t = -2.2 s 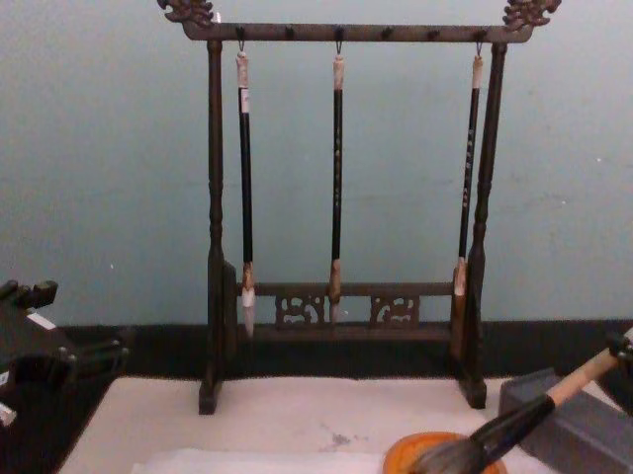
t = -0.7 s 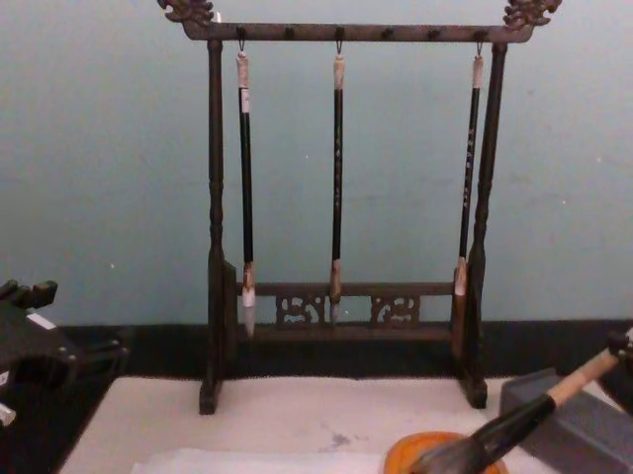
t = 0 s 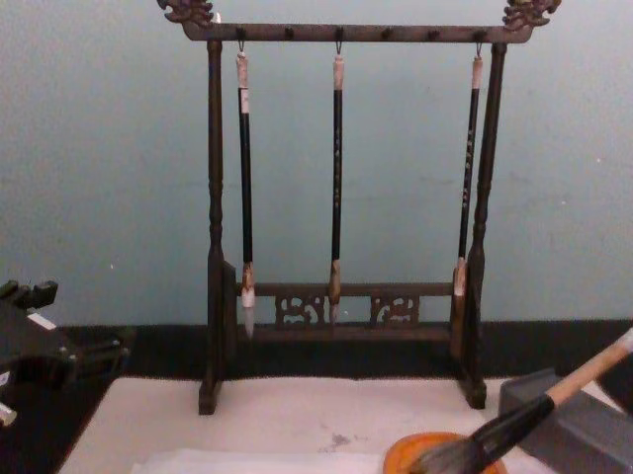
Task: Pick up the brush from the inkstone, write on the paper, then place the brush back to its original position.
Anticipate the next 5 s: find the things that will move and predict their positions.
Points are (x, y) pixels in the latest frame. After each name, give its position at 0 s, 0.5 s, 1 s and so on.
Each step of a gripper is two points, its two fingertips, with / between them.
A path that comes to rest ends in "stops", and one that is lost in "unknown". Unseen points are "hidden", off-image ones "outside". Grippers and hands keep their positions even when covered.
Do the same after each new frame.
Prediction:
large calligraphy brush with wooden handle: (530, 411) (530, 411) (530, 411) (530, 411) (530, 411) (530, 410) (531, 407) (534, 402) (533, 384) (511, 319) (477, 284)
robot's right gripper: outside outside (612, 314)/outside (592, 312)/(624, 372) (590, 309)/(622, 367) (596, 320)/(615, 356) (606, 334)/(611, 345) (606, 335)/(611, 346) (611, 305)/(616, 316) (576, 212)/(582, 221) (488, 154)/(498, 155)

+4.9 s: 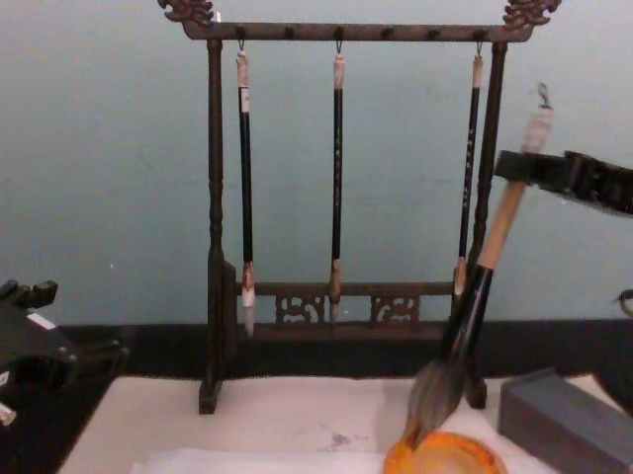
large calligraphy brush with wooden handle: (479, 284) (469, 281) (460, 277) (430, 281) (370, 294) (338, 337) (341, 385) (364, 375) (344, 361) (316, 372) (304, 390)
robot's right gripper: (505, 157)/(515, 160) (457, 152)/(468, 149) (458, 150)/(470, 147) (414, 164)/(425, 157) (334, 142)/(345, 134) (293, 219)/(306, 208) (307, 265)/(319, 253) (338, 258)/(349, 247) (326, 241)/(337, 230) (264, 228)/(276, 215) (263, 267)/(275, 254)

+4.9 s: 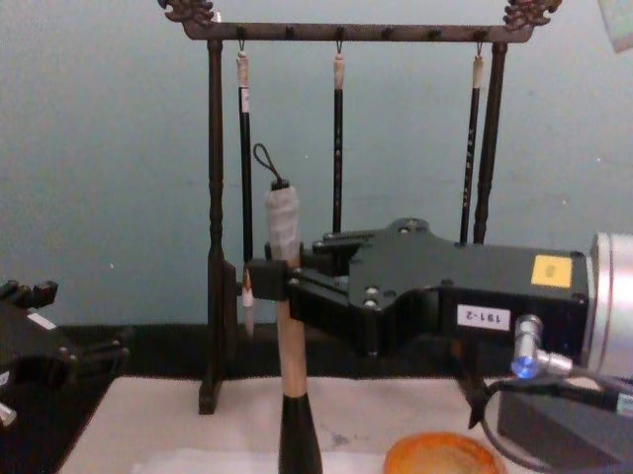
large calligraphy brush with wooden handle: (296, 393) (333, 377) (346, 364) (319, 347) (333, 329) (415, 264) (497, 229) (524, 279) (536, 320) (537, 332) (540, 329)
robot's right gripper: (257, 265)/(269, 252) (305, 252)/(316, 240) (315, 238)/(326, 227) (284, 209)/(296, 198) (292, 202)/(304, 192) (434, 115)/(447, 113) (527, 90)/(539, 91) (587, 154)/(598, 162) (610, 221)/(620, 232) stops

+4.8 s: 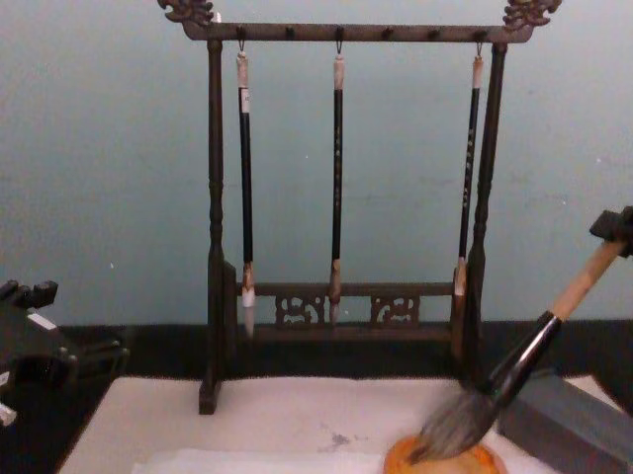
large calligraphy brush with wooden handle: (537, 330) (544, 329) (551, 373) (543, 389) (526, 385) (520, 388) (520, 396) (521, 401) stops
robot's right gripper: (609, 222)/(619, 233) (628, 228)/outside outside (616, 307)/(623, 320) (595, 306)/(603, 317) (588, 315)/(594, 328) (594, 328)/(600, 341) (594, 334)/(600, 347) (590, 328)/(601, 350) (581, 311)/(609, 365) (578, 304)/(613, 372)

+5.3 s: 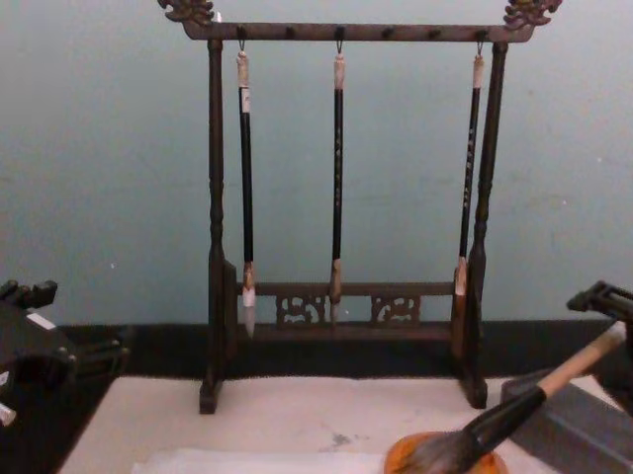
robot's right gripper: (582, 303)/(616, 373) outside (615, 282)/outside (561, 375)/outside (571, 375)/outside stops

